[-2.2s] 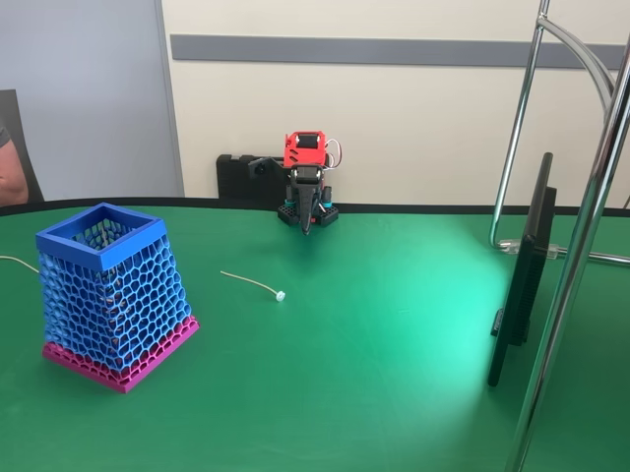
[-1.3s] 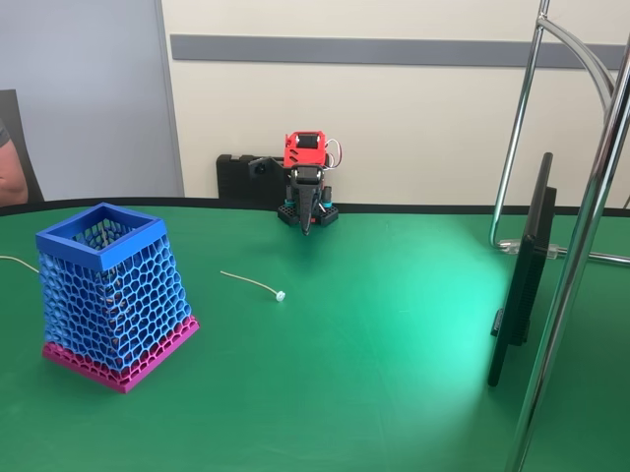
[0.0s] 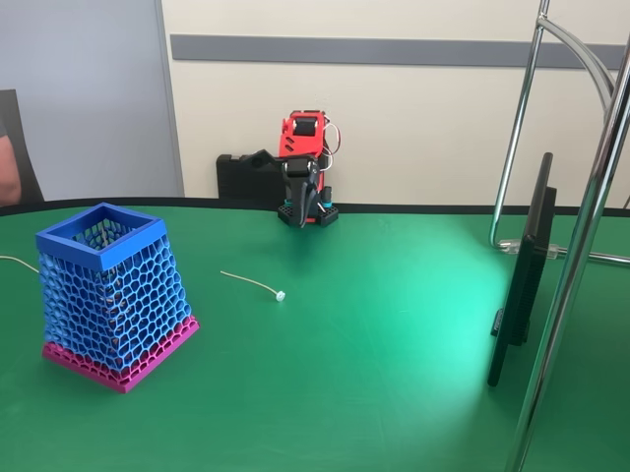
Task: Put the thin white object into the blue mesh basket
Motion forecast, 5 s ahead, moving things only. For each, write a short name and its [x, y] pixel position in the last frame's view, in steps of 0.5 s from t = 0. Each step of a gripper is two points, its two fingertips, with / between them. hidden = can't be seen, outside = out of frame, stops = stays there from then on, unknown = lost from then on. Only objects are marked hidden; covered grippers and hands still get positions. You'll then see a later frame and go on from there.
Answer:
white candle wick with metal tab: [254, 283] [254, 283] [254, 283] [254, 283] [254, 283] [254, 283] [254, 283] [254, 283] [254, 283] [251, 281] [241, 271]
gripper: [300, 229]/[300, 229] [275, 233]/[275, 233] [277, 255]/[274, 255] [277, 271]/[264, 273] [277, 283]/[265, 286] [279, 291]/[267, 295] [282, 296]/[271, 299] [282, 296]/[275, 298] [282, 296]/[276, 299] [282, 296]/[280, 297] [273, 287]/[271, 288]

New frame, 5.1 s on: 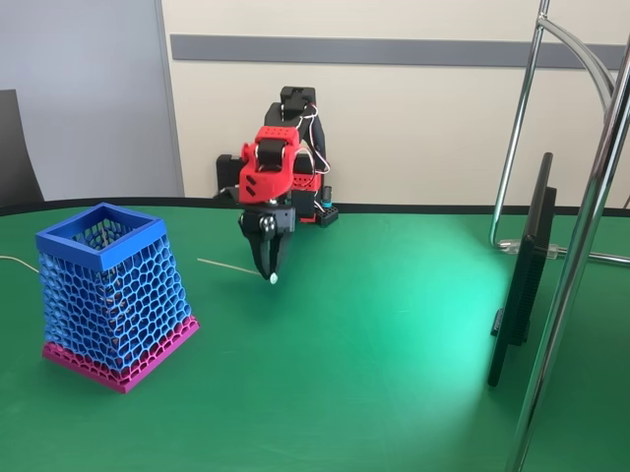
white candle wick with metal tab: [239, 269] [202, 210] [167, 172] [142, 190] [128, 193] [110, 192] [93, 184] [102, 206] [114, 219] [132, 246] [180, 423]
gripper: [271, 283]/[269, 284] [256, 240]/[255, 239] [197, 184]/[196, 182] [167, 195]/[165, 194] [151, 198]/[148, 196] [123, 190]/[118, 187] [110, 182]/[87, 164] [128, 211]/[97, 188] [145, 237]/[115, 214] [171, 267]/[141, 245] [186, 234]/[156, 209]

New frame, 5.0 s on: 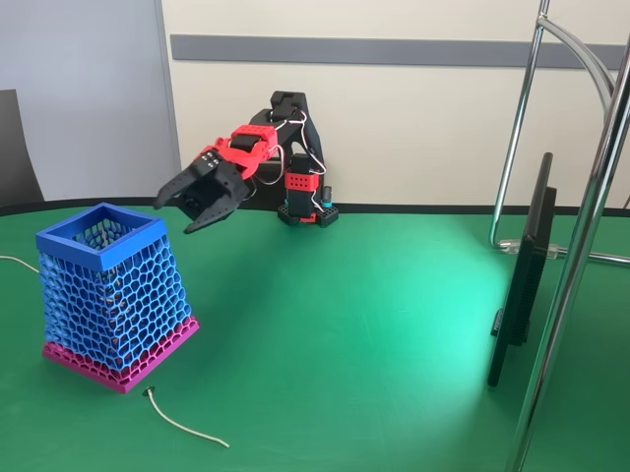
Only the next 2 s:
gripper: [181, 234]/[150, 210] [275, 230]/[275, 229] [311, 228]/[311, 228] stops

